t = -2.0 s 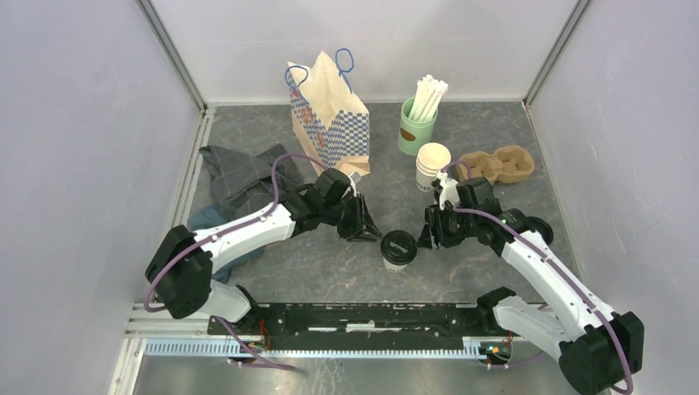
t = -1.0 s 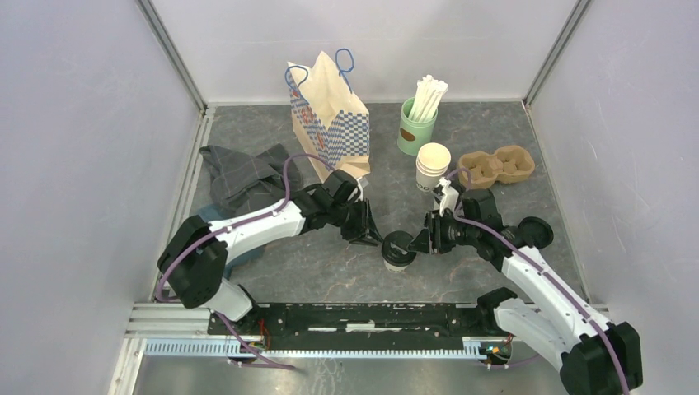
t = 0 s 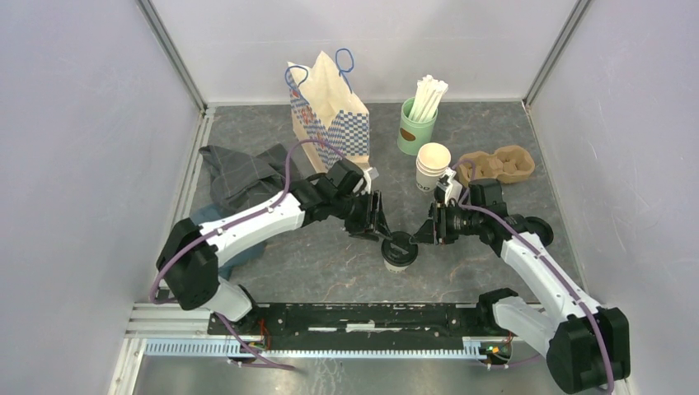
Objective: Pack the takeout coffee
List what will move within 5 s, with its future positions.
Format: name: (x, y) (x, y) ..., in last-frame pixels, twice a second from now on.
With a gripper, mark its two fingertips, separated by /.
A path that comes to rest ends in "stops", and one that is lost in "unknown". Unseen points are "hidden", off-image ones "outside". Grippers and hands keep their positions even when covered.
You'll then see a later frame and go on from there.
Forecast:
robot's left gripper: (379, 239)/(391, 238) (381, 249)/(387, 249) (380, 244)/(389, 244) (382, 245)/(388, 245) (381, 245)/(387, 245) (375, 239)/(393, 240) (374, 249)/(385, 250) (379, 249)/(387, 250) (374, 245)/(389, 246) (331, 203)/(358, 204) (322, 210)/(350, 210)
robot's right gripper: (410, 239)/(416, 239) (410, 242)/(415, 241) (406, 236)/(415, 235) (407, 236)/(413, 236) (401, 235)/(408, 234) (405, 242)/(417, 240) (406, 259)/(413, 257) (405, 252)/(415, 250) (409, 241)/(422, 238) (385, 245)/(408, 226) (379, 259)/(401, 234)

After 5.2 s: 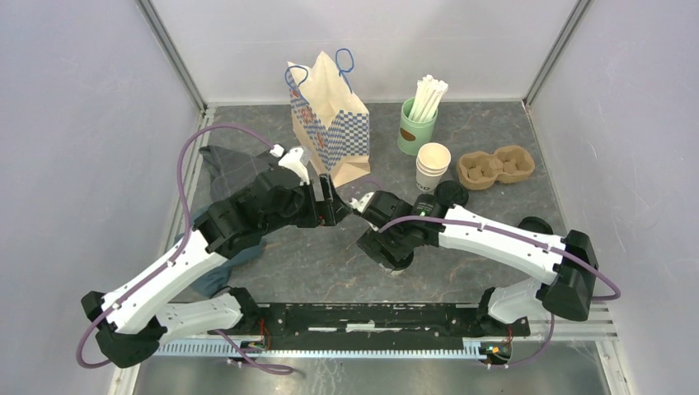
coffee cup with black lid: (395, 255) (395, 255) (408, 250) (433, 239) (448, 232) stops
robot's left gripper: (321, 210)/(349, 209) (318, 209)/(345, 207) (318, 210)/(346, 208) (320, 209)/(348, 207) (321, 203)/(350, 203) (323, 196)/(353, 195) (330, 185)/(361, 185) (339, 143)/(371, 155) (346, 150)/(376, 168) stops
robot's right gripper: (385, 265)/(406, 240) (384, 262)/(405, 239) (386, 257)/(406, 238) (421, 234)/(446, 224) (437, 229)/(466, 222) (432, 224)/(464, 214) (474, 173)/(500, 176) (492, 176)/(504, 187) (488, 178)/(492, 182) (488, 177)/(491, 180) (493, 162)/(502, 170)

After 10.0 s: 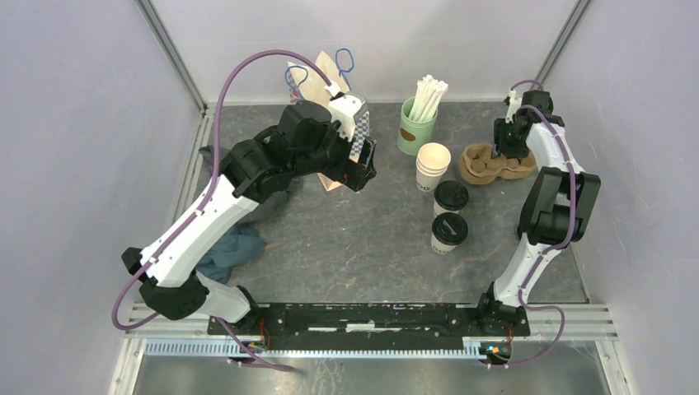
checkered paper bag with blue handles: (331, 123) (331, 123) (331, 123) (331, 123) (332, 124) (332, 140) (325, 182) (331, 193) (339, 201) (337, 200) (334, 197)
brown pulp cup carrier: (498, 159) (507, 147) (459, 142) (440, 156) (427, 164) (414, 167) (386, 175) (343, 195) (346, 197) (342, 202) (337, 206)
robot's left gripper: (345, 154)/(374, 172) (345, 152)/(375, 170) (302, 124)/(335, 120) (280, 88)/(308, 73) (300, 103)/(307, 98) (310, 112)/(310, 112) (308, 148)/(308, 148) (317, 158)/(317, 158) (323, 168)/(323, 168) (326, 169)/(326, 169) (319, 163)/(319, 163)
robot's right gripper: (494, 156)/(507, 156) (504, 143)/(517, 144) (460, 137)/(471, 137) (443, 155)/(452, 153) (429, 161)/(438, 158) (424, 156)/(432, 151) (393, 168)/(394, 160) (343, 190)/(344, 186) (346, 191)/(351, 187) (348, 194)/(357, 186) (339, 199)/(349, 190)

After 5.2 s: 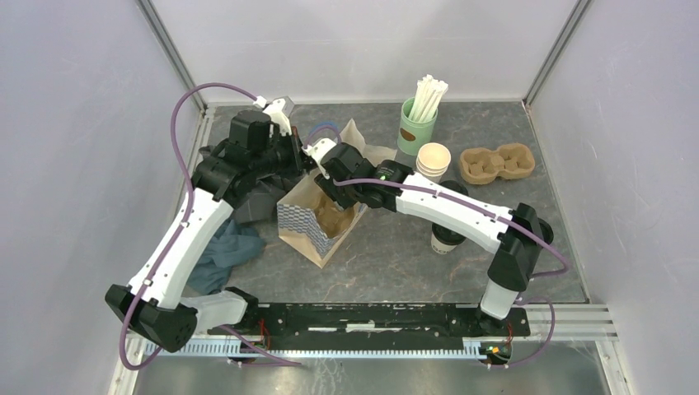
checkered paper bag with blue handles: (333, 196) (333, 200) (341, 201) (343, 200) (337, 201) (334, 206) (339, 211) (336, 198) (333, 189) (344, 171) (349, 169)
brown pulp cup carrier: (335, 208) (339, 209) (347, 212) (343, 213) (333, 213) (339, 217) hidden (346, 210) (337, 205) (347, 181) (358, 183)
robot's left gripper: (318, 163)/(318, 163) (315, 162)/(315, 162) (322, 162)/(322, 162) (323, 160)/(323, 160) (317, 162)/(317, 162) (314, 169)/(314, 169) (305, 170)/(305, 170) (301, 168)/(301, 168) (299, 169)/(299, 169) (283, 176)/(301, 165) (282, 159)/(308, 146)
robot's right gripper: (336, 198)/(345, 189) (328, 193)/(349, 172) (351, 163)/(381, 146) (407, 152)/(442, 143) (390, 155)/(422, 146) (372, 213)/(394, 216) (359, 188)/(359, 188) (371, 190)/(371, 190) (376, 198)/(376, 198) (363, 169)/(380, 165) (366, 158)/(395, 147)

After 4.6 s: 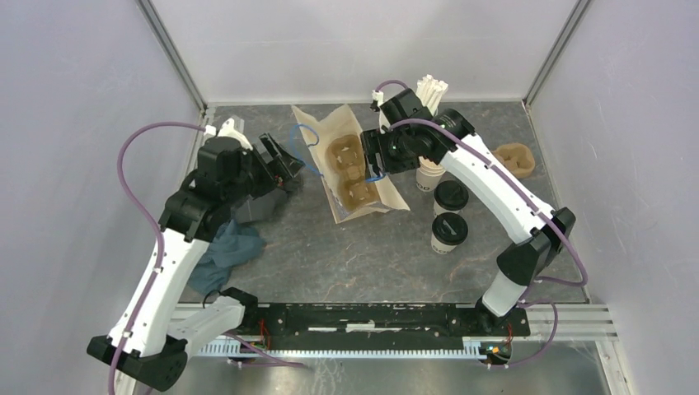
checkered paper bag with blue handles: (348, 165) (349, 171) (364, 194) (371, 204) (357, 203) (337, 204) (327, 207) (327, 207) (327, 202) (333, 203) (337, 204)
brown pulp cup carrier: (353, 172) (360, 187) (366, 208) (369, 217) (357, 215) (340, 216) (330, 218) (330, 218) (329, 216) (332, 216) (335, 216)
robot's left gripper: (277, 177)/(301, 163) (291, 159)/(317, 146) (309, 153)/(331, 141) (342, 146)/(355, 139) (343, 147)/(343, 147) (322, 161)/(326, 158) (301, 165)/(313, 155) (304, 157)/(305, 156) (300, 143)/(300, 143) (289, 142)/(289, 142) (301, 153)/(301, 153)
robot's right gripper: (366, 177)/(391, 171) (366, 151)/(397, 138) (374, 144)/(405, 131) (413, 154)/(446, 153) (398, 180)/(419, 186) (379, 145)/(402, 146) (358, 180)/(378, 173) (328, 175)/(342, 169) (336, 143)/(336, 143) (373, 129)/(373, 129) (365, 141)/(365, 141)

